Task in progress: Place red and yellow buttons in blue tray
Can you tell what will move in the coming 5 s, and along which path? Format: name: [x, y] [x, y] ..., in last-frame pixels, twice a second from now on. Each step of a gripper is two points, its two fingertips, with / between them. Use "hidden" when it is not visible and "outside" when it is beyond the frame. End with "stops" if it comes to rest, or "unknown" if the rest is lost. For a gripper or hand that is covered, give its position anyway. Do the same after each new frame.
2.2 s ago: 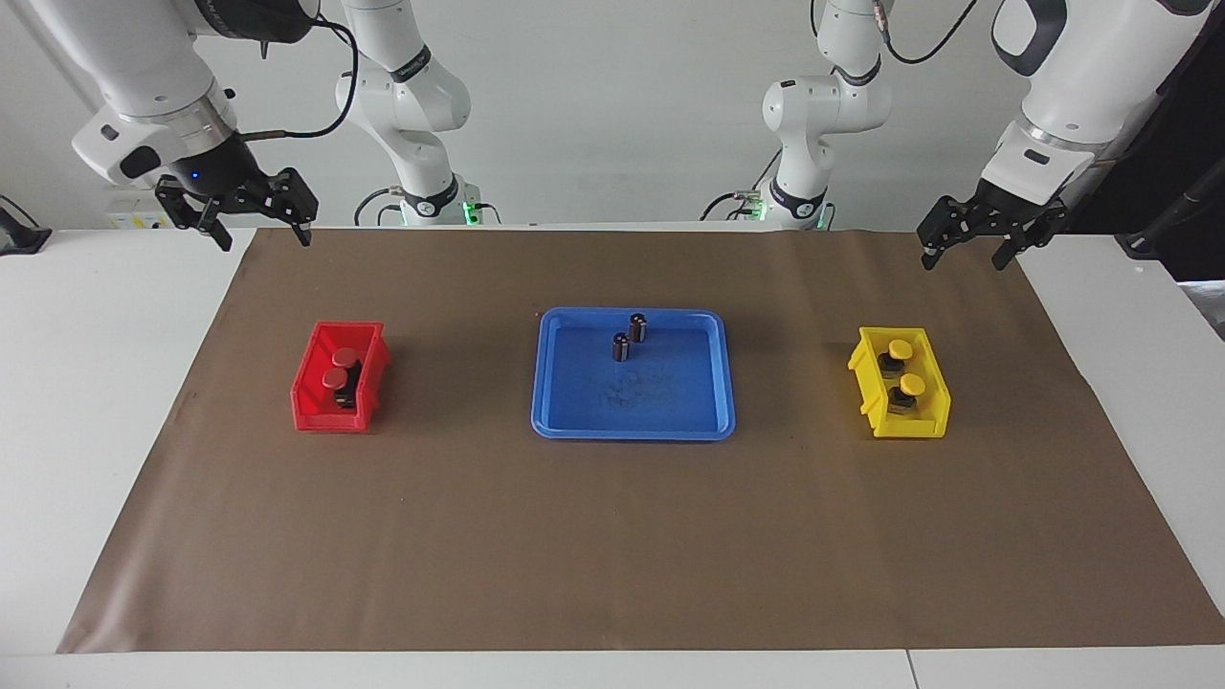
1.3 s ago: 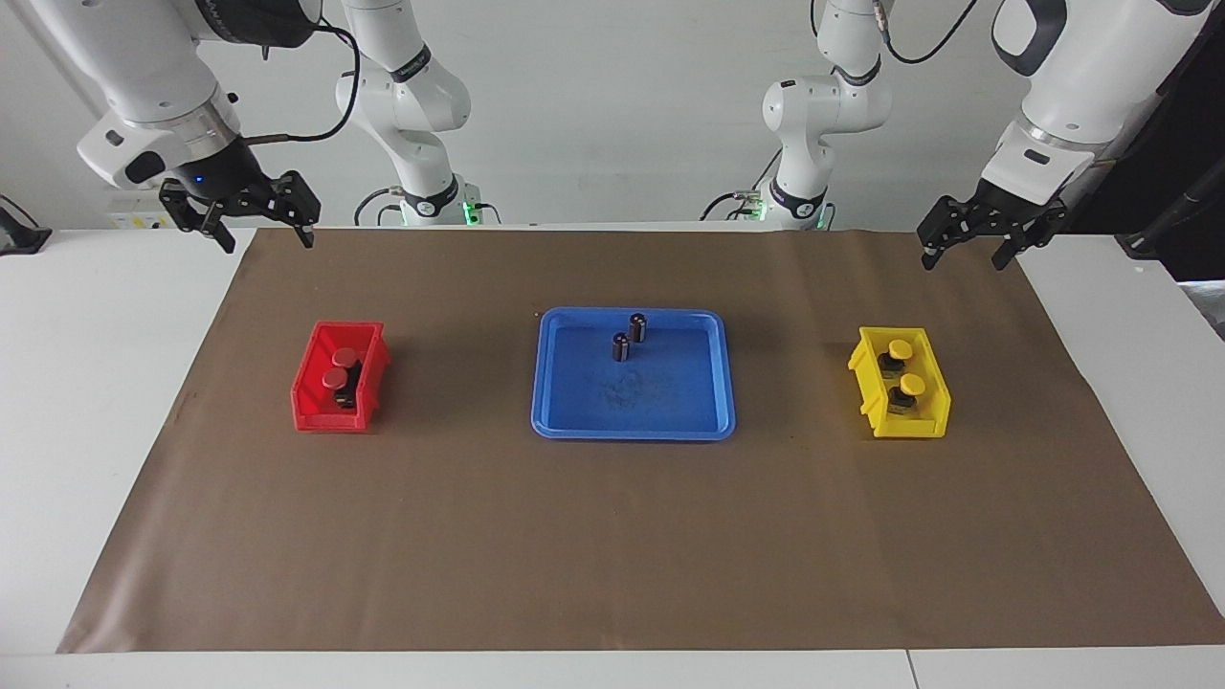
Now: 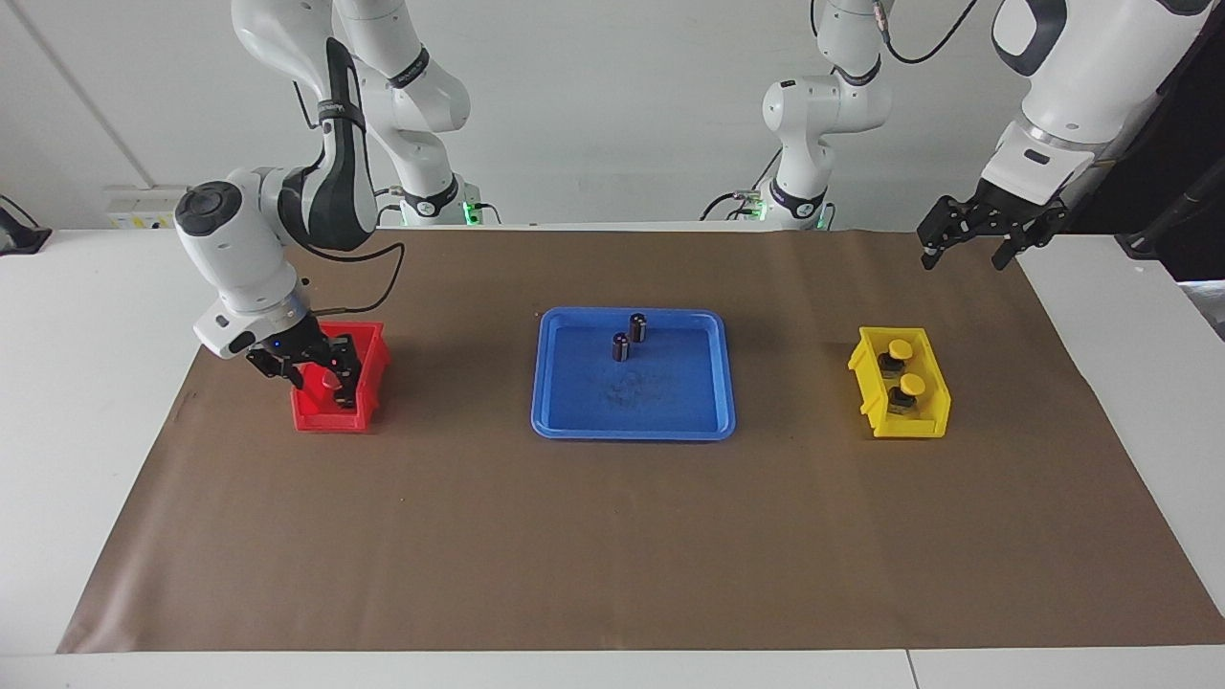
red push button: [339, 387] [339, 387] [339, 387] [406, 373] [487, 356] [590, 364] [622, 376] stops
robot's left gripper: [932, 265]/[997, 264] [932, 265]/[997, 264] [928, 264]/[993, 264] [937, 263]/[1002, 261] [923, 318]/[982, 314] [915, 375]/[953, 372] [901, 388]/[937, 385] [897, 390]/[933, 387] [891, 391]/[925, 388] [902, 391]/[924, 388] [901, 364]/[926, 360]
robot's right gripper: [304, 386]/[345, 383] [311, 386]/[352, 383] [321, 386]/[355, 383] [303, 374]/[329, 370] [431, 349]/[459, 348] [596, 360]/[621, 361] [614, 374]/[637, 376] [603, 373]/[642, 377] [465, 352]/[516, 356] [296, 324]/[343, 318] [308, 343]/[350, 338]

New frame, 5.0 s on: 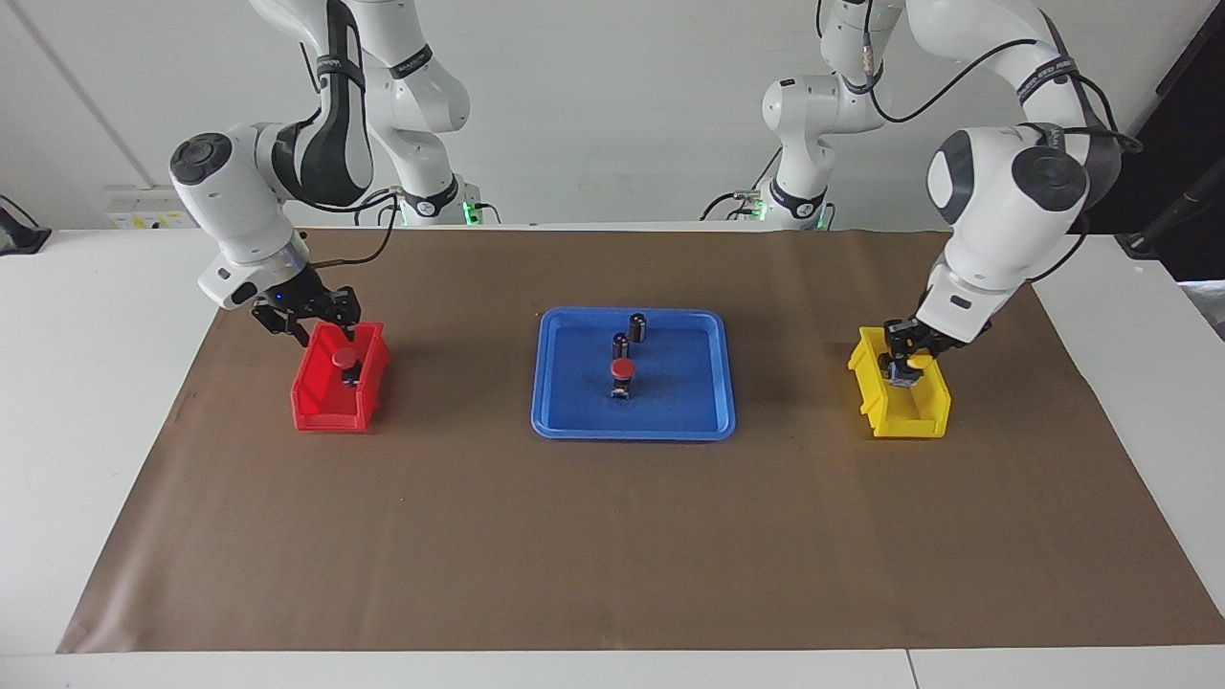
red push button: [346, 366] [346, 366] [346, 366] [341, 362] [330, 356] [385, 354] [523, 363] [578, 374] stops
yellow push button: [907, 367] [749, 381] [677, 384] [669, 388] stops
robot's left gripper: [895, 365]/[919, 361] [716, 379]/[738, 374] [663, 388]/[684, 383] [655, 388]/[675, 383] [642, 386]/[682, 377] [694, 375]/[745, 358] [843, 356]/[901, 352] [892, 356]/[935, 353] [889, 352]/[929, 349] [882, 358]/[920, 355] [890, 359]/[912, 357]
robot's right gripper: [308, 344]/[350, 340] [315, 360]/[355, 355] [323, 364]/[361, 359] [325, 364]/[361, 360] [331, 363]/[354, 360] [314, 343]/[341, 339] [546, 353]/[571, 354] [563, 374]/[586, 376] [565, 372]/[592, 373] [457, 356]/[518, 365] [269, 250]/[338, 257]

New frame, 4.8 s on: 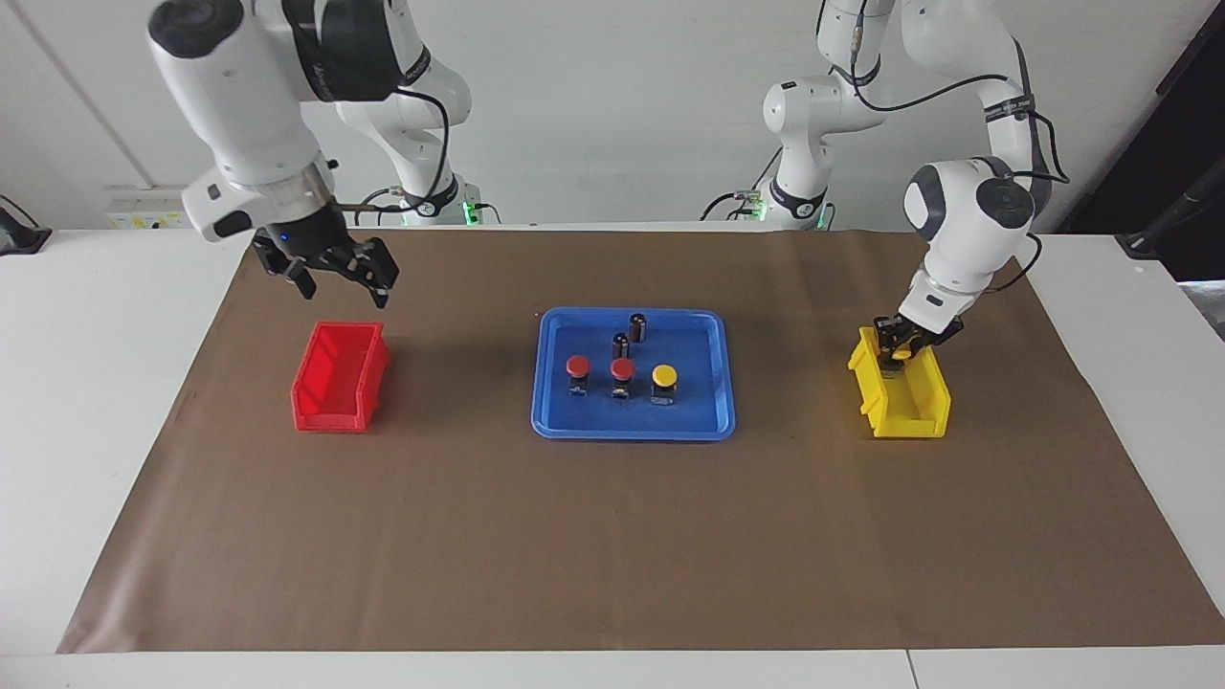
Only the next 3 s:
yellow push button: [894, 358] [907, 339] [773, 356] [707, 372] [703, 384] stops
robot's left gripper: [887, 358]/[909, 357] [908, 333]/[932, 331] [742, 357]/[765, 353] [698, 374]/[720, 370] [691, 389]/[717, 384] [693, 395]/[736, 385] [782, 375]/[839, 367]
robot's right gripper: [313, 294]/[380, 303] [227, 232]/[297, 236] [202, 233]/[271, 240] [204, 236]/[273, 241] stops

